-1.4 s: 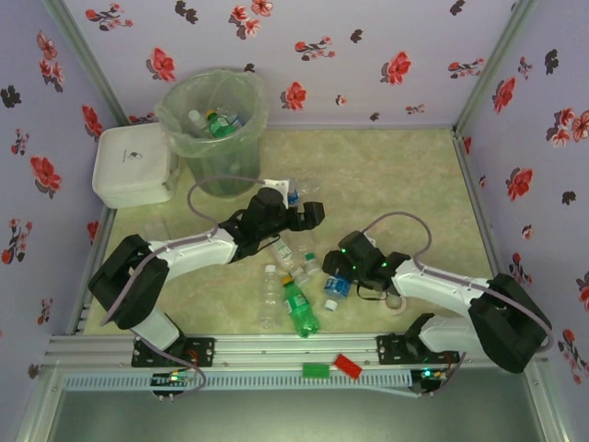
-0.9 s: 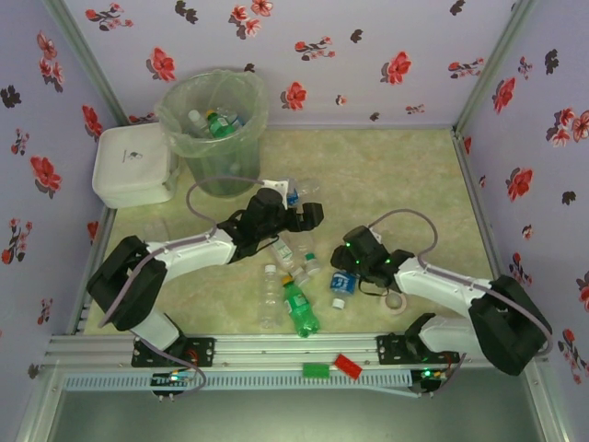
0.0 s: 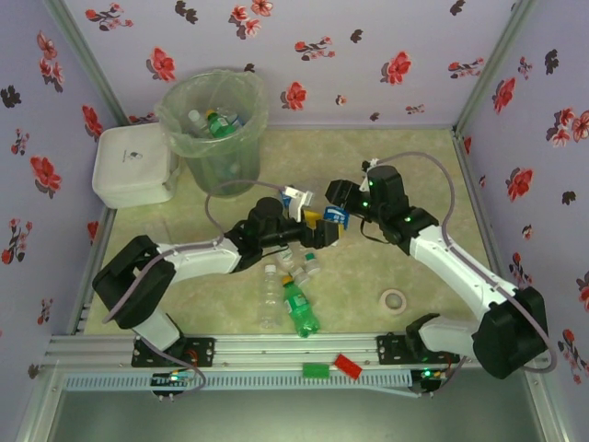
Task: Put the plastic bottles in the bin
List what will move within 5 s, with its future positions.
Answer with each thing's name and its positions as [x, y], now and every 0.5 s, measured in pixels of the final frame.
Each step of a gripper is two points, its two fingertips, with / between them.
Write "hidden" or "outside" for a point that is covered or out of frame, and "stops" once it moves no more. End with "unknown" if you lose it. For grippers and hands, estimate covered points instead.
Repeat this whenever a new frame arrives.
blue-label water bottle: [338, 208] [321, 191] [304, 174] [283, 154] [245, 121] [215, 95] [213, 105] [209, 114] stops
robot's left gripper: [325, 218]/[343, 226] [335, 217]/[346, 222] [325, 214]/[337, 218] [273, 153]/[288, 157] [205, 96]/[225, 95] [207, 110]/[227, 109] [197, 110]/[231, 108] [199, 116]/[233, 114] [221, 179]/[248, 174] [216, 197]/[242, 189] [217, 202]/[242, 193]
robot's right gripper: [330, 189]/[344, 195] [332, 188]/[345, 194] [336, 160]/[364, 171] [352, 167]/[384, 176] [356, 200]/[385, 212] [359, 196]/[388, 208] [355, 199]/[383, 210] [324, 218]/[354, 222] [299, 229]/[328, 231] [288, 228]/[314, 227] [290, 229]/[313, 225]

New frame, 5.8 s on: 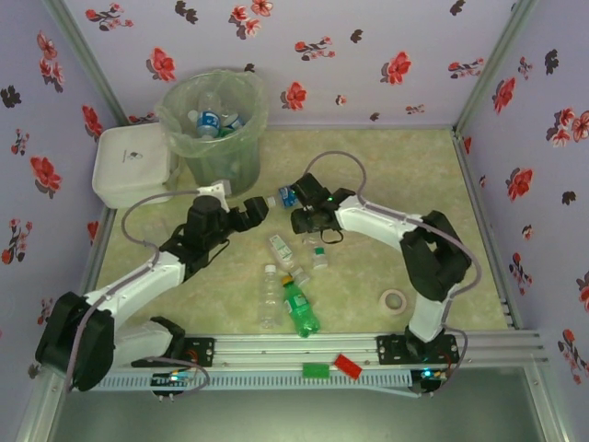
clear bottle with green neck label: [314, 240] [330, 220] [336, 211] [338, 207] [309, 157] [244, 96] [216, 86] [221, 102] [225, 111] stops
robot's left gripper: [239, 209]/[264, 201] [294, 208]/[317, 209] [326, 225]/[344, 228] [334, 226]/[343, 227] [315, 195]/[325, 197] [230, 115]/[243, 114] [203, 107]/[216, 105] [191, 111]/[226, 107] [246, 131]/[275, 141] [287, 158]/[311, 173] [288, 177]/[310, 192]
robot's right gripper: [301, 223]/[317, 220] [327, 191]/[341, 196] [336, 182]/[347, 189] [335, 183]/[352, 195] [354, 169]/[376, 185] [353, 196]/[375, 213] [345, 202]/[365, 221] [345, 197]/[364, 216] [338, 195]/[358, 213] [336, 209]/[357, 225] [345, 219]/[367, 233]

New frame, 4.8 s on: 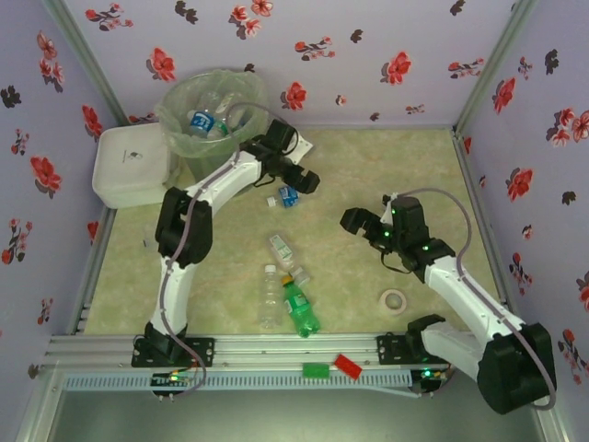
blue-label water bottle: [295, 192] [294, 192] [296, 184] [299, 176] [278, 130] [208, 86] [197, 104] [194, 120] stops
clear bottle with white label: [287, 258] [287, 258] [287, 258] [287, 258] [287, 258] [287, 258] [287, 258] [287, 258] [287, 258] [296, 242] [304, 227]
robot's left gripper: [290, 170]/[314, 184] [285, 187]/[307, 202] [290, 195]/[309, 208] [294, 191]/[307, 201] [280, 119]/[296, 127] [196, 83]/[215, 82] [183, 101]/[212, 96] [175, 104]/[208, 97] [190, 170]/[216, 159] [210, 213]/[231, 200] [218, 213]/[239, 201]
robot's right gripper: [344, 219]/[366, 232] [345, 220]/[367, 234] [348, 222]/[371, 236] [349, 223]/[372, 237] [348, 220]/[372, 234] [342, 215]/[364, 229] [342, 212]/[364, 227] [306, 221]/[333, 222] [277, 253]/[303, 240] [275, 250]/[296, 237] [284, 239]/[299, 232]

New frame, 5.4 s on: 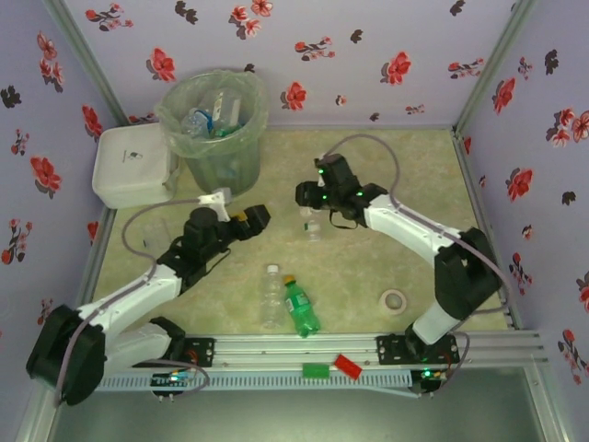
clear bottle with white label: [311, 215] [314, 202] [317, 200] [310, 184] [283, 123] [216, 71] [221, 85] [230, 105] [230, 110] stops
robot's left gripper: [245, 214]/[267, 207] [309, 218]/[329, 217] [323, 218]/[330, 218] [313, 206]/[322, 207] [280, 132]/[292, 134] [214, 97]/[228, 97] [215, 110]/[228, 111] [207, 116]/[239, 119] [187, 113]/[227, 114] [229, 205]/[257, 201] [237, 225]/[261, 217]
robot's right gripper: [300, 194]/[316, 195] [309, 183]/[323, 188] [310, 182]/[325, 187] [324, 166]/[350, 176] [341, 191]/[368, 201] [344, 208]/[372, 216] [344, 212]/[373, 219] [343, 212]/[371, 219] [312, 232]/[339, 233] [295, 282]/[320, 277] [293, 301]/[318, 295]

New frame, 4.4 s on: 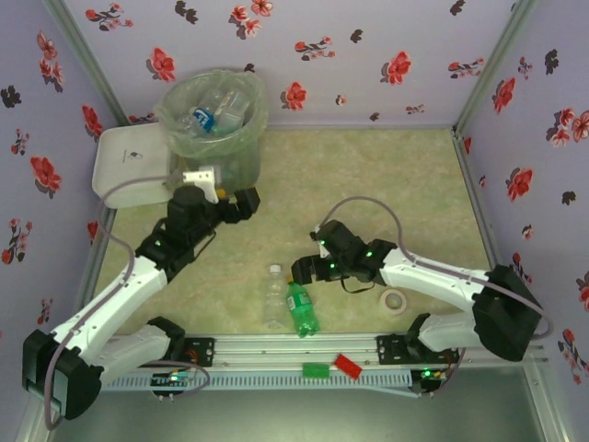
green bottle with yellow cap: [301, 307] [301, 307] [311, 298] [311, 252] [308, 218] [307, 207] [304, 198] [306, 198] [300, 194] [252, 130] [205, 81]
robot's left gripper: [225, 191]/[254, 188] [237, 227]/[262, 219] [239, 219]/[264, 211] [256, 219]/[282, 215] [273, 208]/[300, 208] [269, 213]/[294, 216] [292, 221]/[316, 228] [304, 217]/[321, 223] [300, 214]/[316, 218] [267, 180]/[285, 183] [191, 84]/[214, 84]
robot's right gripper: [297, 274]/[322, 269] [292, 301]/[317, 295] [301, 297]/[319, 295] [305, 241]/[320, 245] [298, 207]/[312, 213] [298, 195]/[312, 201] [295, 187]/[307, 193] [297, 190]/[309, 195] [295, 183]/[314, 193] [323, 159]/[346, 172] [334, 185]/[358, 198]

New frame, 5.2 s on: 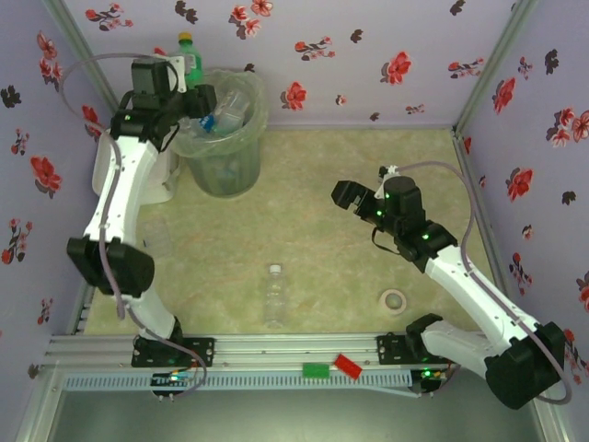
green bottle with yellow cap: [190, 70] [201, 85] [205, 102] [208, 116] [208, 117] [208, 117] [208, 117] [208, 117] [208, 117] [208, 117] hidden
clear bottle with white cap: [275, 296] [275, 296] [275, 296] [275, 296] [275, 296] [275, 296] [275, 298] [274, 300] [270, 278] [239, 214] [210, 117]
robot's left gripper: [188, 95]/[209, 93] [196, 108]/[216, 105] [191, 111]/[223, 106] [195, 101]/[232, 100] [225, 211]/[257, 210] [266, 269]/[299, 275] [265, 288]/[298, 292] [266, 293]/[290, 296] [265, 272]/[283, 272] [230, 200]/[248, 198] [196, 104]/[220, 106]
robot's right gripper: [338, 188]/[362, 200] [339, 193]/[365, 205] [344, 194]/[370, 205] [338, 196]/[364, 208] [324, 220]/[351, 227] [330, 241]/[359, 245] [336, 240]/[367, 244] [338, 240]/[368, 244] [333, 233]/[362, 237] [319, 227]/[345, 231] [317, 225]/[343, 230]

